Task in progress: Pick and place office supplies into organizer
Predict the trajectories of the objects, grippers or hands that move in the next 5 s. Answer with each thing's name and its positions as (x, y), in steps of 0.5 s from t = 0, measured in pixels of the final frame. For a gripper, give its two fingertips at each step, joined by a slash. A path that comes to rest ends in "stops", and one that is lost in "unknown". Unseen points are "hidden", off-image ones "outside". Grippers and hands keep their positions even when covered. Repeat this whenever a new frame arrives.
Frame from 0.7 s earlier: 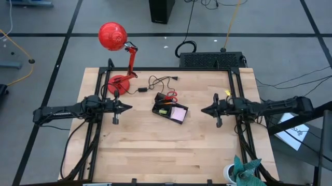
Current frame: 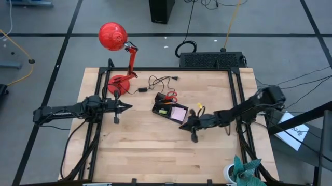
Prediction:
robot's right gripper: (179, 127)/(179, 127) (176, 129)/(176, 129) (180, 119)/(180, 119) (181, 116)/(181, 116) (181, 114)/(181, 114) (186, 116)/(186, 116) (198, 110)/(198, 110) (201, 107)/(201, 107) (203, 111)/(203, 111) (207, 110)/(207, 110) (209, 117)/(209, 117)

